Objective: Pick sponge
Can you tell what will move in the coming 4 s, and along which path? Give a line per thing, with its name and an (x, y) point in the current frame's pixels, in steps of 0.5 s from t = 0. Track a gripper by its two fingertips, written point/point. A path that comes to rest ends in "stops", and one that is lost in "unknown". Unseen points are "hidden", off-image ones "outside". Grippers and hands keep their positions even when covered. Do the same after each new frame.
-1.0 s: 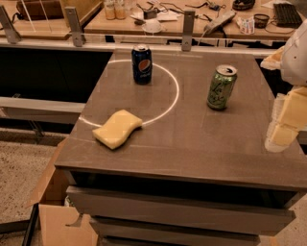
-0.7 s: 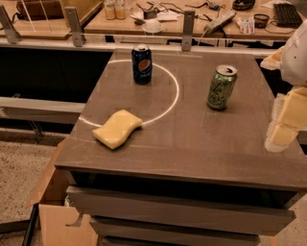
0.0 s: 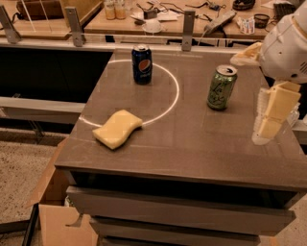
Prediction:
yellow sponge: (118, 129) (118, 129) (118, 129) (118, 129) (118, 129) (118, 129) (118, 129) (124, 123) (130, 116)
robot gripper: (231, 61)/(257, 142) (191, 66)/(231, 142) (149, 78)/(200, 148) (121, 92)/(178, 152) (100, 106)/(161, 155) (93, 115)/(152, 155) (90, 123)/(140, 154) (100, 122)/(136, 145) (110, 120)/(132, 135)

